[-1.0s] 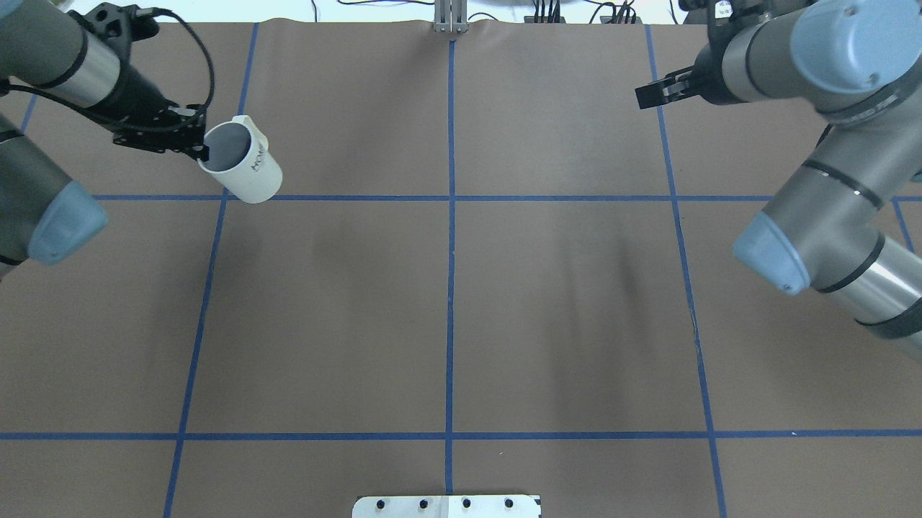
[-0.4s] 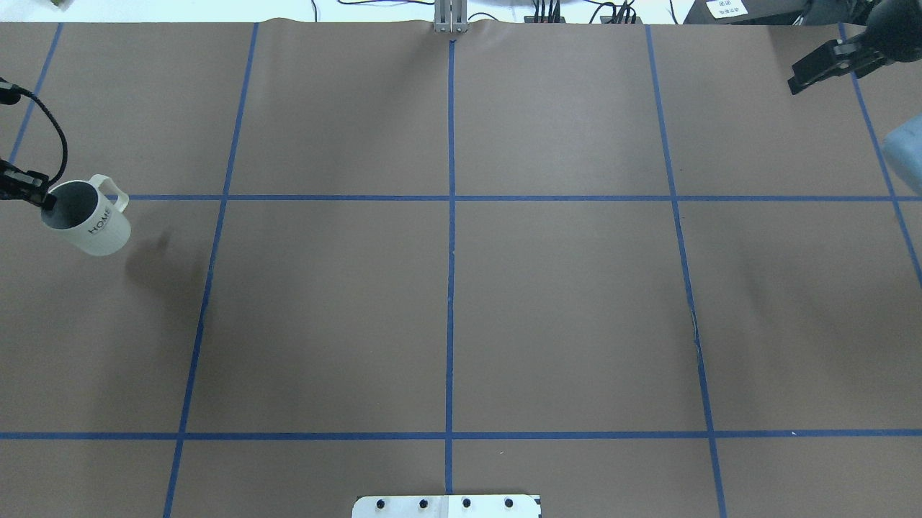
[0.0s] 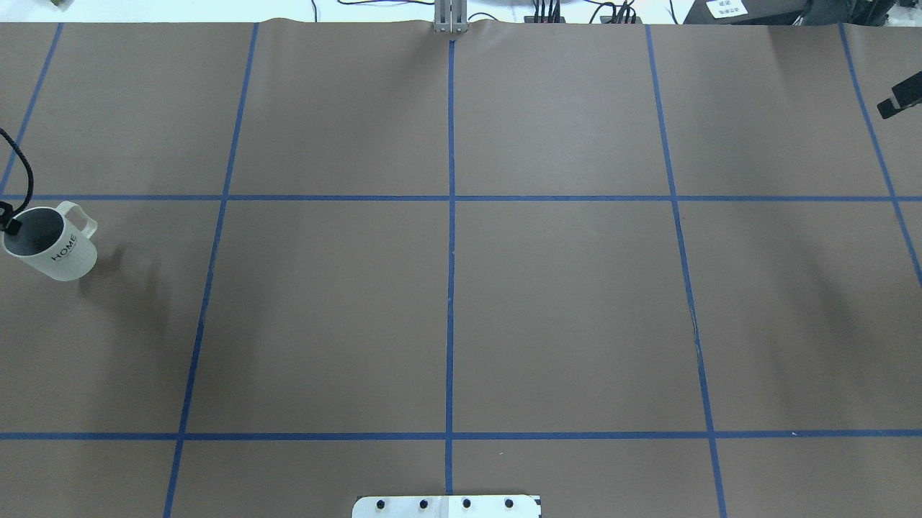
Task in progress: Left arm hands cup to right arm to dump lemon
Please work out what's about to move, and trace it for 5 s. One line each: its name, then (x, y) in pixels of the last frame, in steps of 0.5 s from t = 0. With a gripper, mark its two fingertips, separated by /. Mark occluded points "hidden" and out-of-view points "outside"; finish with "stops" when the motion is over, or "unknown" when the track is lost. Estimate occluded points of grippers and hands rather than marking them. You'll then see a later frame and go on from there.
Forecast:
robot's left gripper: (24, 231)/(26, 232) (24, 236)/(26, 236) (23, 237)/(31, 238) (3, 221)/(37, 230) outside outside outside outside outside outside outside
robot's right gripper: (885, 107)/outside (903, 123)/outside (909, 127)/outside (913, 126)/outside outside outside outside outside outside outside outside

